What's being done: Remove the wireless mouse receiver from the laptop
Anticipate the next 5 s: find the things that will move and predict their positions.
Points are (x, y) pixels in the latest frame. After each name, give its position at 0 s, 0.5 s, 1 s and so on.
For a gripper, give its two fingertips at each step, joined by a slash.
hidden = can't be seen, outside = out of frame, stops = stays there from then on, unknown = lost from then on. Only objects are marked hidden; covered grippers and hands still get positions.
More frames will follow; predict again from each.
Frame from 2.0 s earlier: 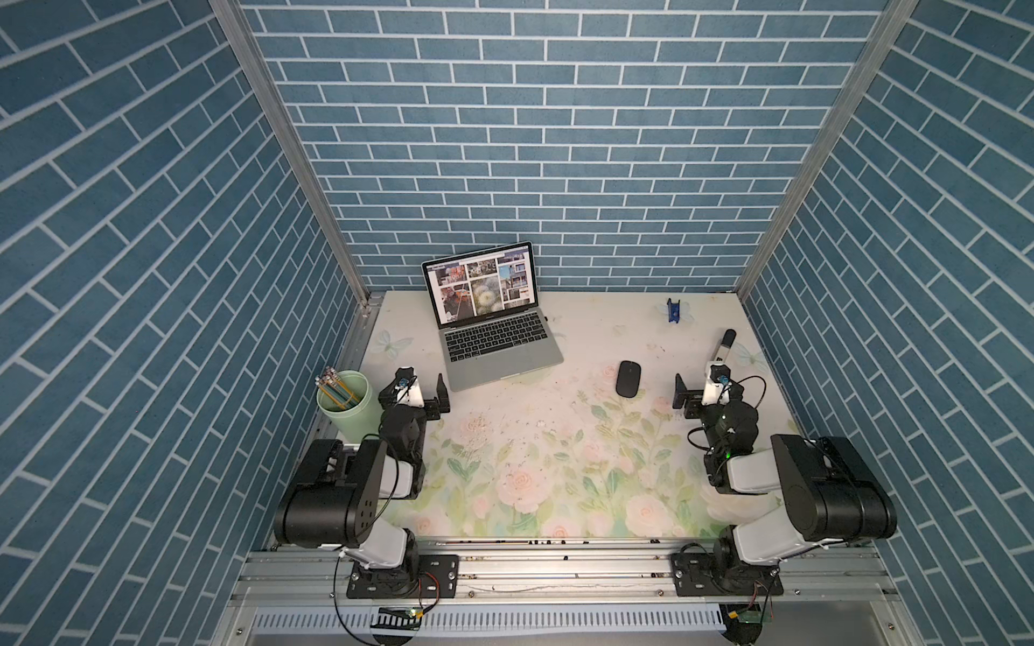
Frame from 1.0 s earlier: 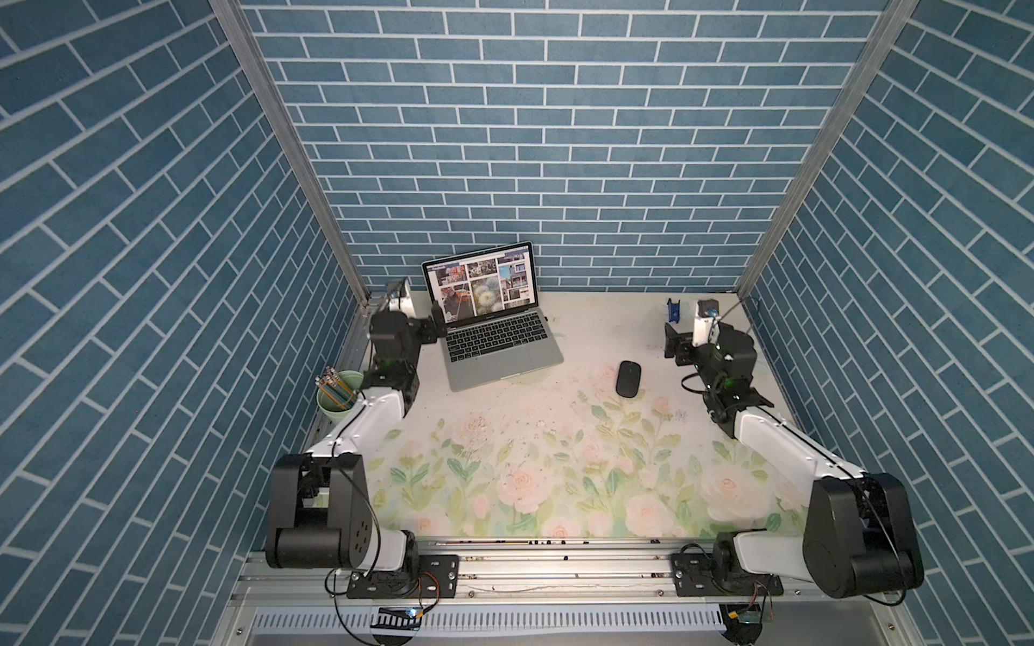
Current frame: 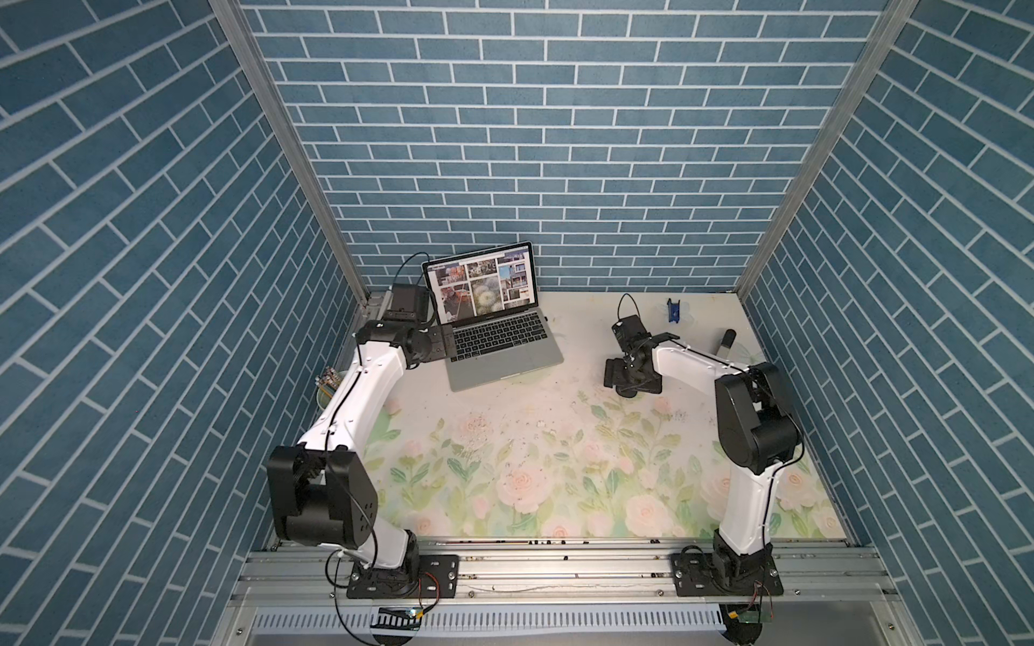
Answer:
black wireless mouse: (628, 378) (628, 378) (628, 378) (601, 374) (572, 370) (563, 361) stops
robot's left gripper: (405, 354)/(447, 345) (419, 371)/(460, 367) (432, 376)/(472, 373) (475, 365)/(513, 362) (527, 344)/(554, 334) (546, 353)/(571, 341) (551, 355)/(568, 346) (550, 352)/(561, 347) (546, 353)/(564, 345) (551, 352)/(559, 348) (554, 352)/(561, 349)
robot's right gripper: (611, 381)/(645, 386) (609, 381)/(640, 387) (613, 383)/(636, 387) (601, 387)/(624, 384) (567, 388)/(585, 375) (553, 372)/(570, 359) stops

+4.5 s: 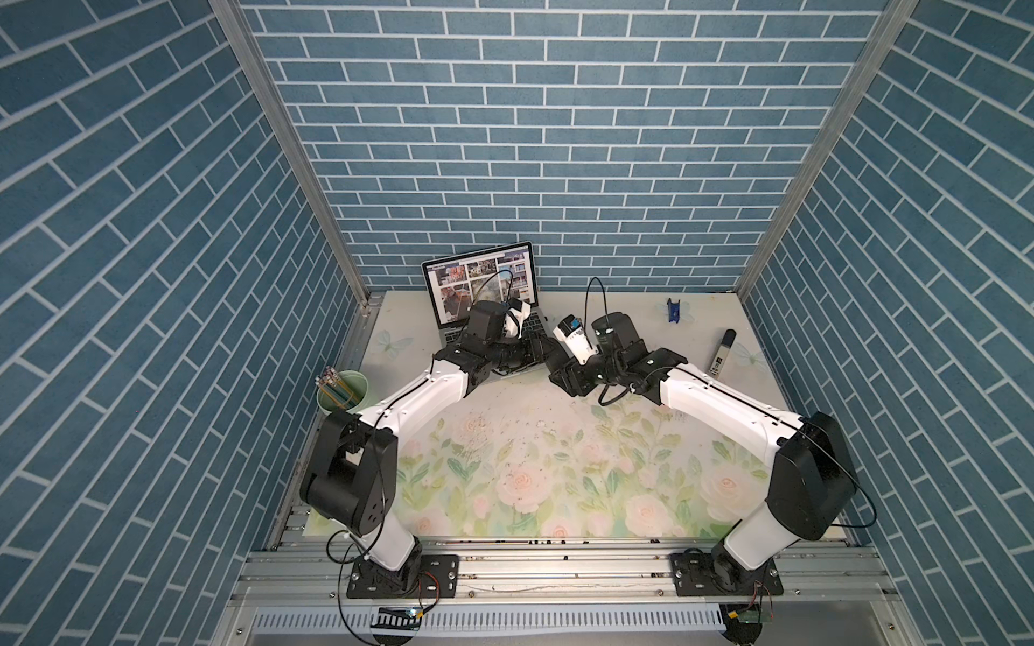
robot's right gripper: (551, 377)/(567, 364) (551, 378)/(569, 365) (545, 382)/(574, 361) (561, 395)/(588, 375) (559, 387)/(581, 371) (550, 376)/(569, 361) (550, 380)/(569, 364) (556, 380)/(574, 365) (564, 377)/(574, 369) stops

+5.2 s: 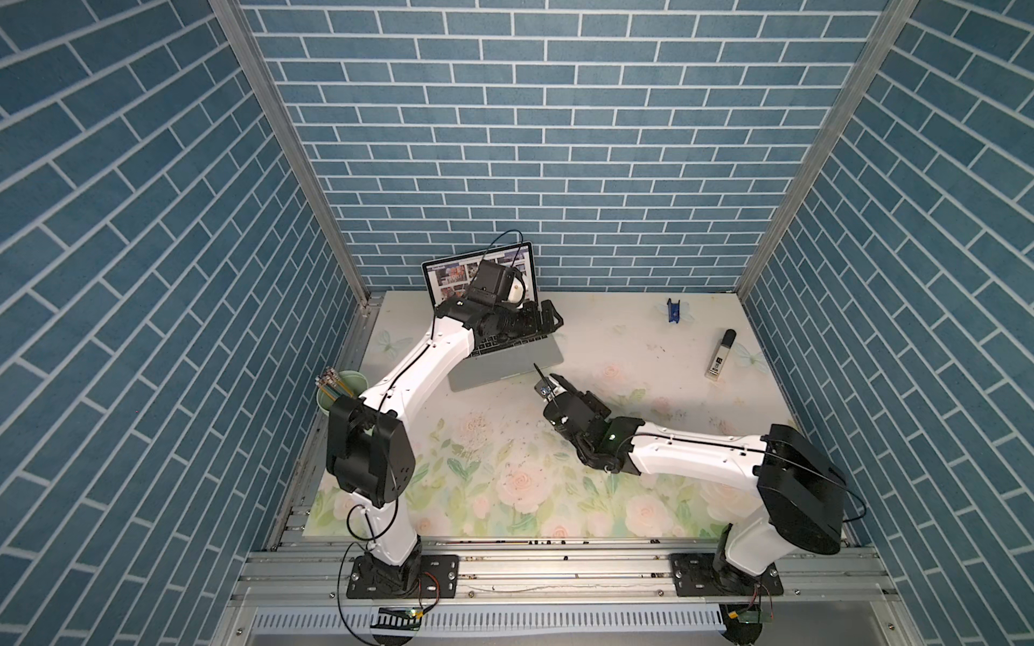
black wireless mouse: (554, 386) (556, 460) stops
robot's left gripper: (527, 332)/(561, 321) (473, 319)/(516, 316) (472, 330)/(514, 328) (478, 338)/(519, 336) (481, 345)/(521, 342) (471, 345)/(512, 343) (429, 379)/(463, 360) (438, 371)/(465, 354) (445, 369)/(470, 351) stops
robot's right gripper: (572, 400)/(579, 393) (565, 467)/(570, 460) (564, 474)/(568, 472) (559, 465)/(563, 462) (557, 463)/(572, 448) (563, 439)/(590, 422) (550, 356)/(577, 345) (546, 339)/(567, 333) (544, 346)/(561, 343) stops

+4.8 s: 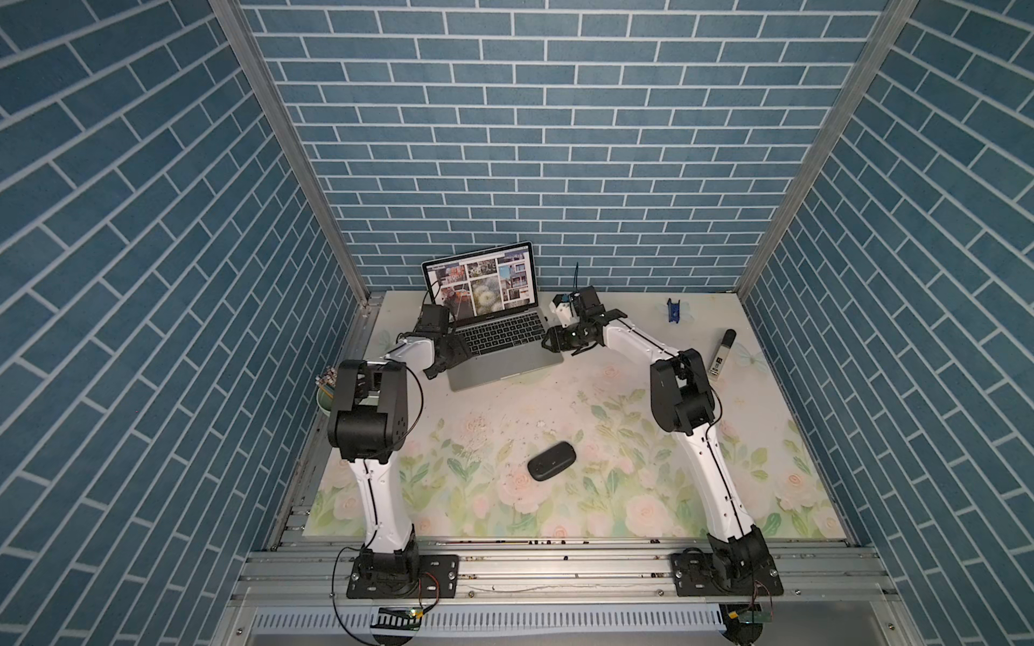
open silver laptop: (491, 317) (491, 317) (491, 317) (496, 319) (501, 322) (514, 326) (529, 331) (540, 335) (549, 339) stops
robot's left gripper: (439, 366)/(464, 352) (446, 365)/(469, 353) (448, 365)/(471, 354) (452, 369)/(477, 359) (458, 371)/(484, 362) (469, 373)/(495, 366) (481, 376)/(507, 370) (493, 379)/(520, 375) (500, 380)/(528, 377) (566, 402)/(594, 403) (555, 398)/(583, 398)
robot's right gripper: (541, 345)/(554, 343) (544, 345)/(554, 344) (546, 346)/(554, 344) (552, 353)/(560, 352) (559, 357)/(567, 356) (570, 365)/(578, 363) (583, 376)/(592, 375) (597, 390)/(606, 389) (603, 400)/(613, 399) (596, 405)/(606, 404) (583, 413)/(604, 409)

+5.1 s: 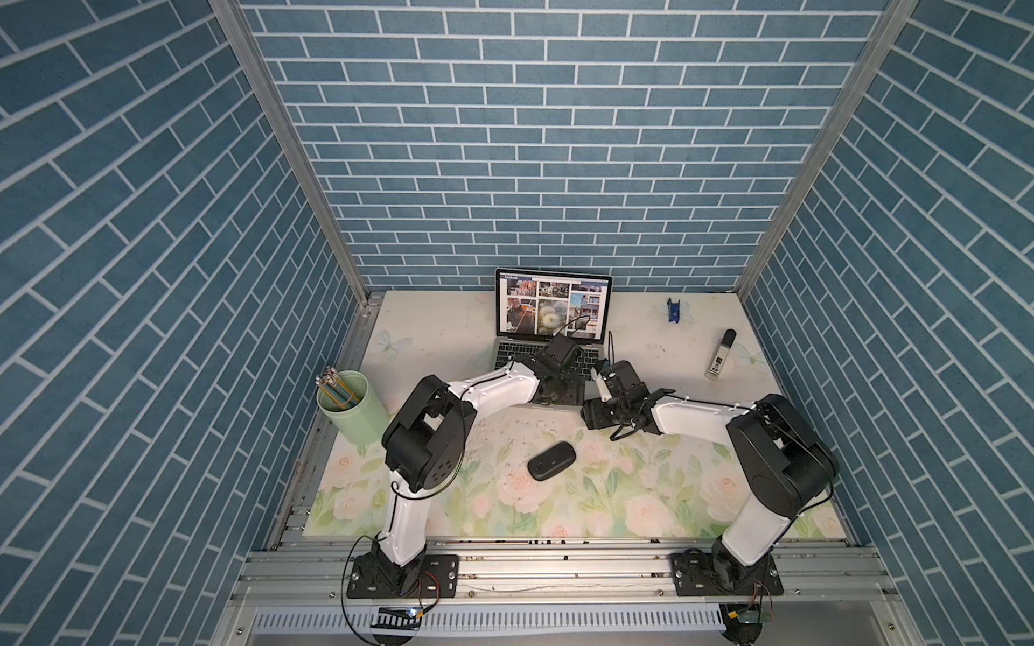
robot's left gripper: (552, 393)/(581, 394) (508, 339)/(539, 335) (469, 355)/(496, 347) (465, 367)/(491, 358) (482, 384)/(508, 373) (487, 385)/(513, 375) (497, 397)/(524, 389) (494, 397)/(522, 390) (493, 397)/(525, 389) (491, 388)/(527, 383) (461, 348)/(503, 344)
robot's right gripper: (582, 415)/(606, 410) (598, 410)/(624, 406) (600, 374)/(622, 373) (601, 364)/(618, 365) (593, 368)/(608, 370) (589, 371)/(604, 373) (592, 365)/(607, 366) (591, 375)/(607, 375) (585, 376)/(608, 376) (583, 380)/(615, 380) (597, 378)/(634, 369)

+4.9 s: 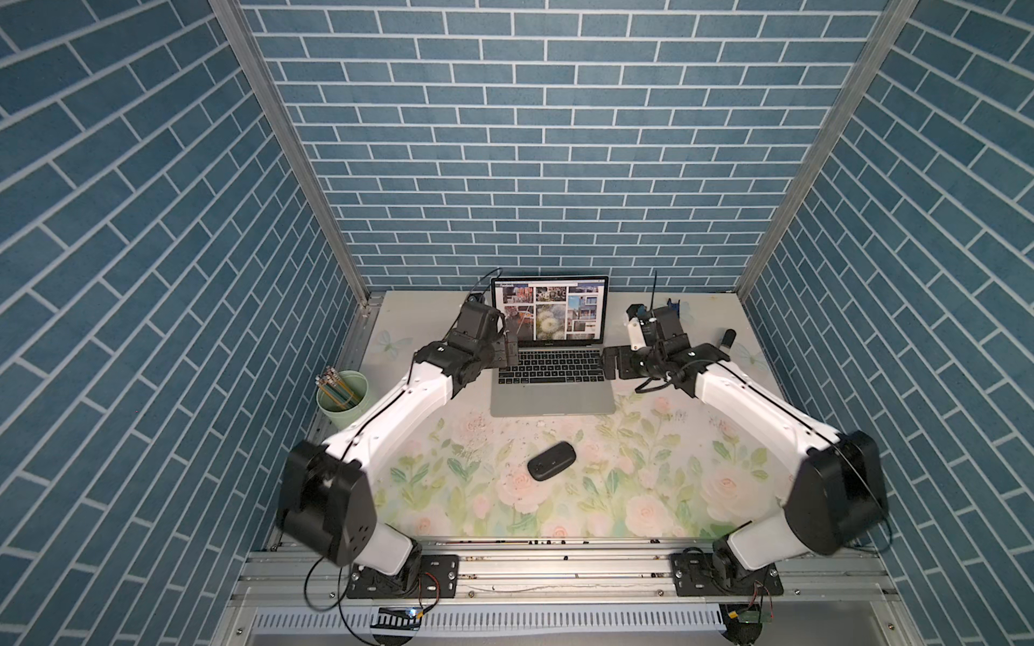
robot's left gripper: (471, 348)/(512, 344) (479, 407)/(500, 406) (519, 443)/(519, 444) (526, 451)/(527, 451) (533, 464)/(534, 464) (536, 465)/(537, 465) (544, 421)/(545, 421) (553, 424)/(554, 424) (552, 422)/(553, 422) (551, 426)/(552, 426) (545, 434)/(545, 434)
robot's right gripper: (600, 362)/(637, 358) (597, 467)/(616, 457) (582, 477)/(582, 477) (572, 463)/(573, 462) (565, 446)/(566, 446) (556, 439)/(557, 439) (574, 426)/(575, 426) (588, 484)/(589, 483) (560, 491)/(560, 490) (553, 488)/(554, 487) (557, 483)/(557, 482)

